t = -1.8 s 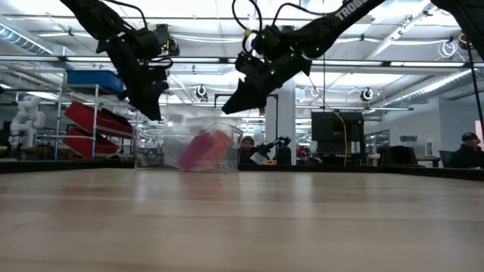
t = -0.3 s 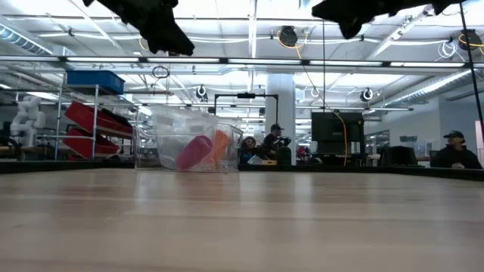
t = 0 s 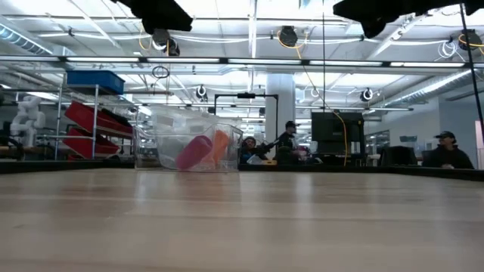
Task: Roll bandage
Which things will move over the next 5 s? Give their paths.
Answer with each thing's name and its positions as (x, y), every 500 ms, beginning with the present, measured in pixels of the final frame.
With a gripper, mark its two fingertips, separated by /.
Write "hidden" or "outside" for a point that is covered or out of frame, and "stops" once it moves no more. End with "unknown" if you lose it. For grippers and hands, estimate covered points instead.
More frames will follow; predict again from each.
robot's left gripper: (191, 32)/(191, 26) (194, 49)/(194, 44) (189, 48)/(188, 41) (180, 33)/(178, 24) (155, 42)/(149, 32) (136, 52)/(128, 44) (125, 51)/(116, 42) (120, 42)/(110, 33) (115, 46)/(106, 37) (116, 55)/(108, 47) (117, 59)/(108, 52)
robot's right gripper: (332, 9)/(332, 9) (346, 23)/(346, 23) outside (349, 22)/(349, 22) (351, 8)/(351, 8) (347, 12)/(347, 12) (348, 17)/(348, 17) (349, 6)/(349, 6) outside outside (400, 2)/(400, 2)

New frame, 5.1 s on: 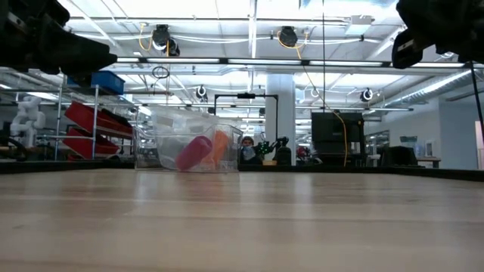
robot's right gripper: (399, 4)/(399, 4) (407, 3)/(407, 3) (408, 14)/(408, 14) (406, 14)/(406, 14) (405, 26)/(405, 26) (403, 43)/(403, 43) (398, 46)/(398, 46) stops

